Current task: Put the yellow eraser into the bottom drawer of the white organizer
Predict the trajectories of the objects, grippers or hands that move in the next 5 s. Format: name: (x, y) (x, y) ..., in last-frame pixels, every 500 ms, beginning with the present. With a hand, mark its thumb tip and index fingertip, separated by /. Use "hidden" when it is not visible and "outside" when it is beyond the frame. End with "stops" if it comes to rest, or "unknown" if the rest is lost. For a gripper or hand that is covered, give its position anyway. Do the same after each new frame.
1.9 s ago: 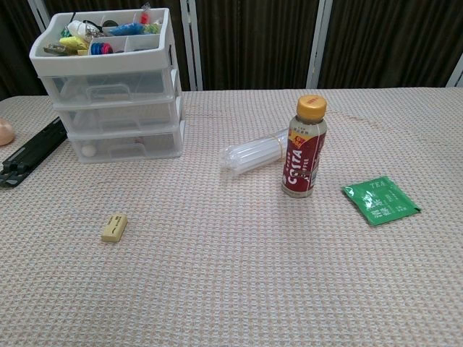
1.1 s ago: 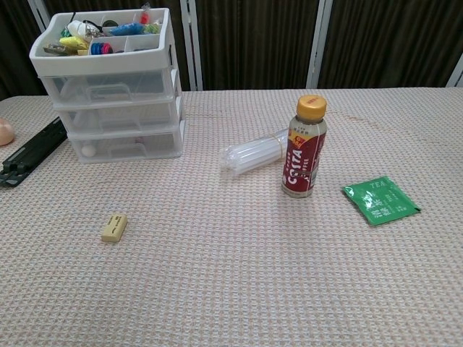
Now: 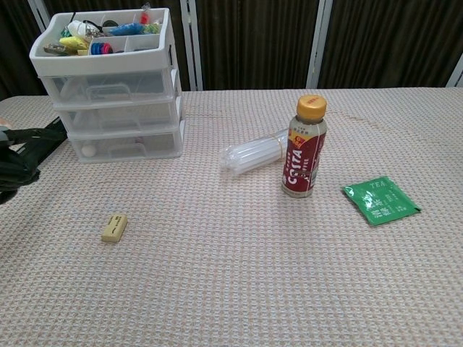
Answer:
five-fingered robot hand: (1, 202)/(64, 136) (70, 194)/(108, 141) (100, 192)/(123, 148) (119, 191)/(133, 153) (128, 190)/(141, 155) (135, 186)/(147, 152) (131, 193)/(146, 158) (127, 192)/(140, 156) (131, 186)/(143, 152) (136, 187)/(151, 153) (133, 195)/(155, 160)

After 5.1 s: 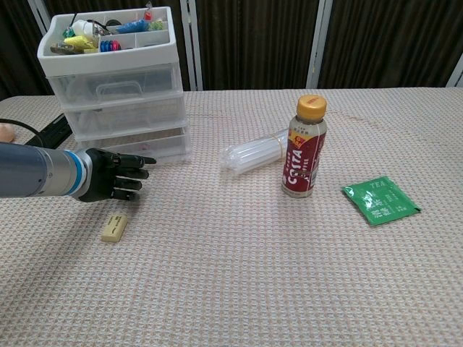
translucent plastic drawer: (134, 143) (135, 152) (135, 152) (135, 152) (135, 161) (133, 176) (130, 179) stops
five-fingered robot hand: (132, 197)/(156, 161) (101, 223)/(142, 176) (56, 194)/(119, 142) (36, 197)/(102, 157) (32, 208)/(98, 180) (23, 217)/(94, 191) (31, 214)/(89, 182) (59, 209)/(87, 175) (55, 226)/(80, 193) (72, 239)/(95, 208) (87, 241)/(111, 207)

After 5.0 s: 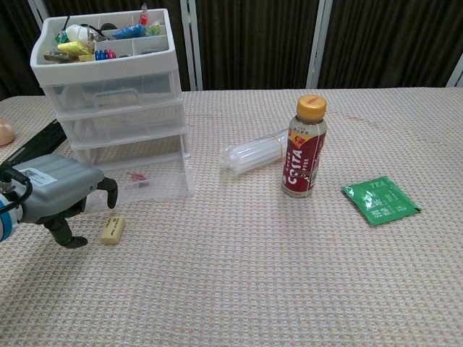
yellow eraser: (113, 230) (113, 230) (117, 228) (130, 210) (136, 173) (154, 176) (158, 178) (158, 178) (158, 177) (157, 176) (157, 167)
translucent plastic drawer: (130, 179) (130, 179) (130, 179) (130, 179) (130, 179) (130, 179) (130, 179) (130, 179) (129, 178) (129, 176) (130, 165)
five-fingered robot hand: (87, 241)/(111, 207) (96, 250)/(122, 213) (113, 241)/(130, 218) (126, 224)/(145, 199) (130, 185)/(147, 159) (130, 171)/(151, 138) (116, 172)/(144, 144) (88, 192)/(128, 191) (85, 221)/(123, 230) (84, 222)/(121, 229) (80, 214)/(119, 217)

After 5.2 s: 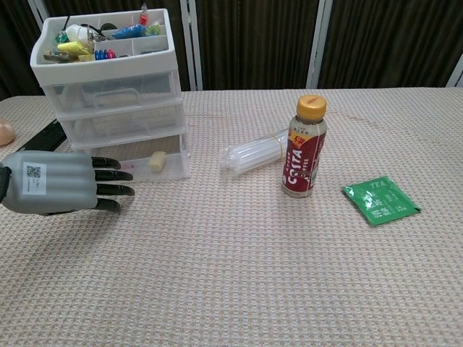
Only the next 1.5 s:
yellow eraser: (157, 161) (156, 149) (155, 146) (154, 145)
translucent plastic drawer: (130, 159) (131, 146) (130, 142) (130, 142)
five-fingered robot hand: (78, 207)/(119, 209) (81, 192)/(114, 192) (77, 192)/(110, 191) (29, 191)/(83, 137)

